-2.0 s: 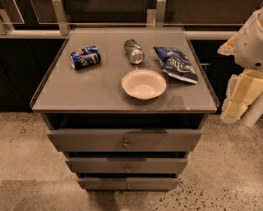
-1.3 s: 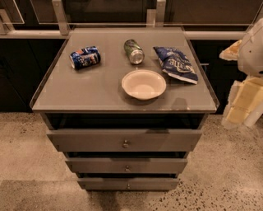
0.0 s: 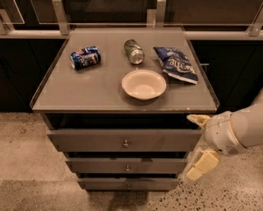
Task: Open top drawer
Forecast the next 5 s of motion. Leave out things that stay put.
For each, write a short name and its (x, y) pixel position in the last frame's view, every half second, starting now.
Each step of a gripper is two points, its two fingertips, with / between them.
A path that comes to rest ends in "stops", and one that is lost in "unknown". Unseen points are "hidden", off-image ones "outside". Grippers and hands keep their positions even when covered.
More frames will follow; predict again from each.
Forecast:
robot gripper: (188, 117)/(186, 180) (186, 121)/(181, 183) (174, 127)/(167, 183) (173, 126)/(164, 178) (171, 124)/(161, 174) (171, 116)/(160, 158) (171, 118)/(158, 159) (170, 118)/(158, 160) (170, 120)/(159, 163) (171, 123)/(161, 165) (172, 124)/(162, 167)

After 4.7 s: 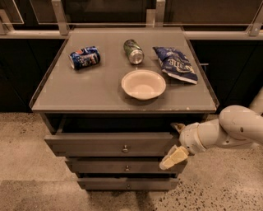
gray top drawer: (125, 137) (125, 137) (125, 138) (125, 139) (125, 142) (124, 145) stops
robot gripper: (172, 124)/(162, 167) (172, 124)/(162, 167) (173, 126)/(162, 168) (175, 129)/(164, 173) (180, 134)/(166, 180) (181, 141)/(166, 187) (194, 151)/(173, 201) (206, 158)/(181, 209) (194, 150)/(172, 201) (181, 141)/(163, 190) (176, 134)/(158, 183)

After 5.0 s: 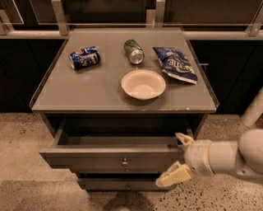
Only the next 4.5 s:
gray top drawer: (124, 145) (124, 145) (124, 145) (124, 146) (124, 146) (124, 148) (124, 149) (124, 151) (124, 153) (123, 154)
robot gripper: (176, 134)/(158, 183) (163, 126)/(148, 174) (157, 126)/(142, 173) (155, 131)/(140, 177) (153, 135)/(137, 181) (155, 138)/(139, 185) (157, 142)/(141, 188) (160, 144)/(142, 190) (162, 142)/(144, 191) (165, 140)/(145, 191)

